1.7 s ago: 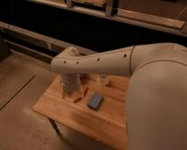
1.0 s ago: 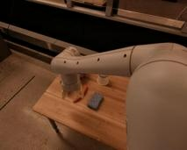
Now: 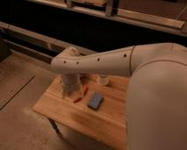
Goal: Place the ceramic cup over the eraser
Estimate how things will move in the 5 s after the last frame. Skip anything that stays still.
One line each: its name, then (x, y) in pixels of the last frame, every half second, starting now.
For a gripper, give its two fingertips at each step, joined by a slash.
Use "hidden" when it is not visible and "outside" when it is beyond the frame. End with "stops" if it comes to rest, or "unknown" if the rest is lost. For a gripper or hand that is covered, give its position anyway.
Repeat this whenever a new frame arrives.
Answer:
robot's right gripper: (64, 100)/(83, 98) (64, 100)/(83, 98) (68, 87)/(86, 90) (86, 82)/(102, 88) (86, 82)/(102, 87) (93, 73)/(109, 79) (94, 70)/(110, 75) (98, 69)/(113, 74) (97, 69)/(112, 72) (96, 72)/(110, 75) (100, 74)/(108, 76)

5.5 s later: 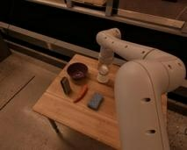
white ceramic cup: (103, 74) (102, 67) (96, 60) (81, 57) (66, 59) (62, 61) (62, 61) (59, 59) (57, 57) (60, 56) (62, 61)
robot's right gripper: (103, 72)/(104, 72) (103, 65)/(104, 65) (98, 58)/(99, 58) (80, 54)/(82, 54) (63, 59)/(65, 59) (62, 60)/(64, 60) (62, 60)/(64, 59) (53, 61)/(55, 61) (55, 55)/(56, 55) (60, 54)/(61, 54) (62, 60)/(63, 60)

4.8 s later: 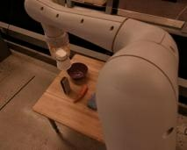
white ceramic cup: (63, 60) (60, 64) (60, 68) (61, 72) (63, 74) (63, 74) (63, 75) (65, 74) (62, 75) (62, 76) (63, 77)
robot's right gripper: (62, 58)/(64, 58) (60, 62)/(61, 62) (59, 65)/(60, 65) (59, 69)/(61, 69) (62, 72)/(63, 72) (62, 72)/(63, 72) (61, 72)/(63, 72) (64, 71)/(65, 71) (61, 73)/(62, 72) (59, 74)/(60, 73) (61, 74)/(63, 74)

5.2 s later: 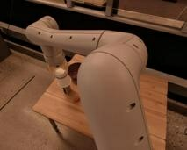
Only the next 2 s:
white ceramic cup: (63, 78) (64, 78) (63, 79) (63, 85) (64, 87)
robot's right gripper: (61, 75)/(63, 75) (62, 75)/(63, 75) (62, 76)/(64, 76) (61, 83)/(62, 83) (64, 85)/(65, 85)

